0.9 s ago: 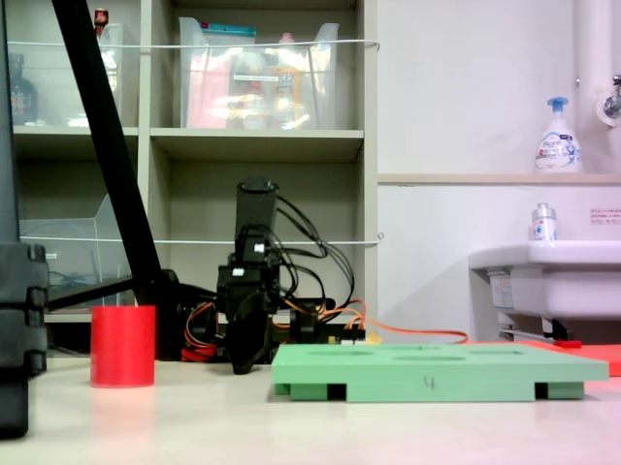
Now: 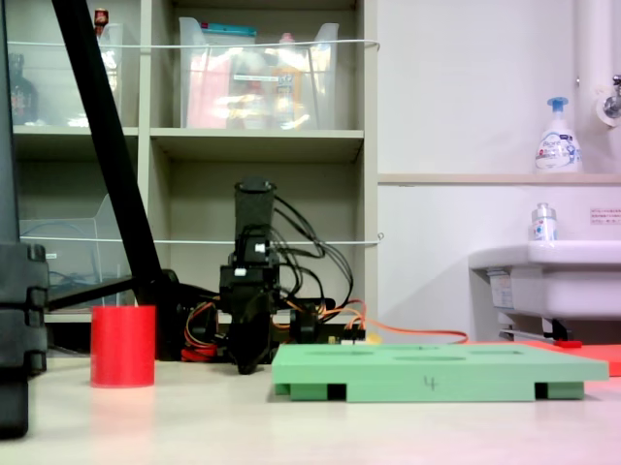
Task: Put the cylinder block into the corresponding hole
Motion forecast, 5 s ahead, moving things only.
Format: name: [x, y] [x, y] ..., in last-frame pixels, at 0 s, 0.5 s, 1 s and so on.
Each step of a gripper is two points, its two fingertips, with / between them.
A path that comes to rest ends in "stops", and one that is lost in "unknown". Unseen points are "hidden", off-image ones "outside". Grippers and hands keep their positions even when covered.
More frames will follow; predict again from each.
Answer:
red cylinder block: [123, 346] [123, 346] [123, 346] [123, 346] [123, 346] [119, 346] [118, 319] [197, 214] [318, 199] [389, 257] [429, 304]
black robot gripper: [249, 373]/[243, 373] [206, 260]/[198, 259] [190, 270]/[182, 269] [204, 305]/[164, 300] [172, 331]/[135, 321] [137, 339]/[108, 329] [134, 314]/[99, 309] [227, 212]/[164, 214] [361, 199]/[281, 202] [433, 255]/[355, 256] [472, 300]/[396, 301]

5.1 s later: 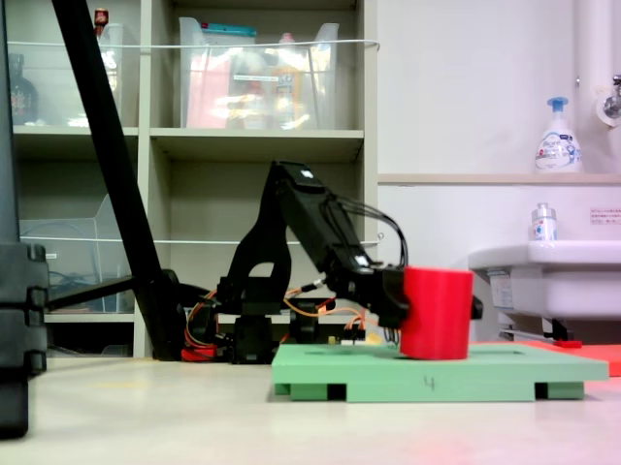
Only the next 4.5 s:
red cylinder block: [437, 314] [438, 313] [438, 313] [427, 315] [428, 327] [430, 340] [431, 350] stops
black robot gripper: [480, 309]/[405, 310] [482, 310]/[406, 310] [482, 310]/[406, 310] [473, 311]/[395, 311] [457, 284]/[399, 284] [441, 257]/[404, 257] [381, 207]/[362, 208] [244, 222]/[233, 225] [250, 373]/[243, 373] [251, 373]/[244, 373]

